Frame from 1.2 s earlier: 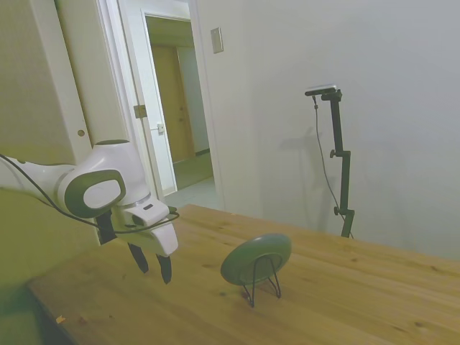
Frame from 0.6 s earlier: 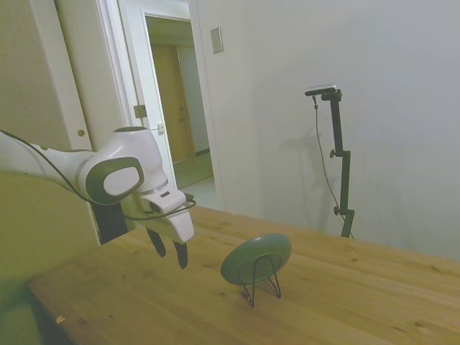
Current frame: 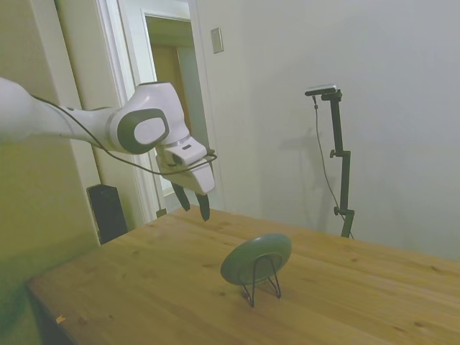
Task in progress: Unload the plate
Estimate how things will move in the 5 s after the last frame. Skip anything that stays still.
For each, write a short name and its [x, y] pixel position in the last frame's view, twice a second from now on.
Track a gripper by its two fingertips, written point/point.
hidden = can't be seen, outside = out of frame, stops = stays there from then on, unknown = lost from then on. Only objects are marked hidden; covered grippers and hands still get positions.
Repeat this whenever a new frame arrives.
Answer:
green plate: [256, 259] [256, 259] [256, 259] [256, 259] [256, 259] [256, 259] [256, 259] [256, 259] [256, 259] [251, 257] [243, 248]
black wire plate stand: [259, 282] [259, 282] [259, 282] [259, 282] [259, 282] [259, 282] [259, 282] [259, 282] [259, 282] [254, 278] [249, 275]
gripper: [206, 219]/[188, 210] [215, 197]/[199, 189] [236, 207]/[220, 198] [259, 224]/[242, 216] [265, 229]/[247, 223] [266, 237]/[248, 232] [267, 241]/[249, 236] [267, 241]/[250, 237] [264, 241]/[253, 239] [260, 240]/[259, 240] [257, 237]/[257, 237]

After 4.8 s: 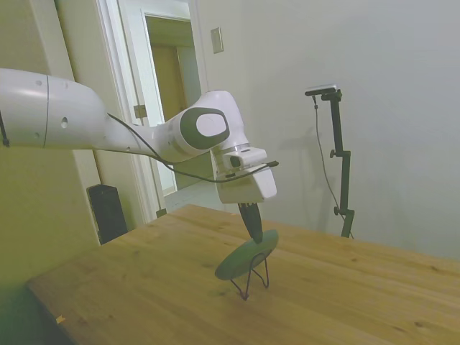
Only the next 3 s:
green plate: [247, 255] [236, 237] [191, 221] [177, 246] [163, 272] [163, 282] [166, 286]
gripper: [259, 240]/[259, 240] [249, 225]/[249, 225] [204, 211]/[204, 211] [171, 244]/[171, 244] [173, 273]/[173, 273] [187, 307]/[187, 307] [188, 306]/[188, 306]

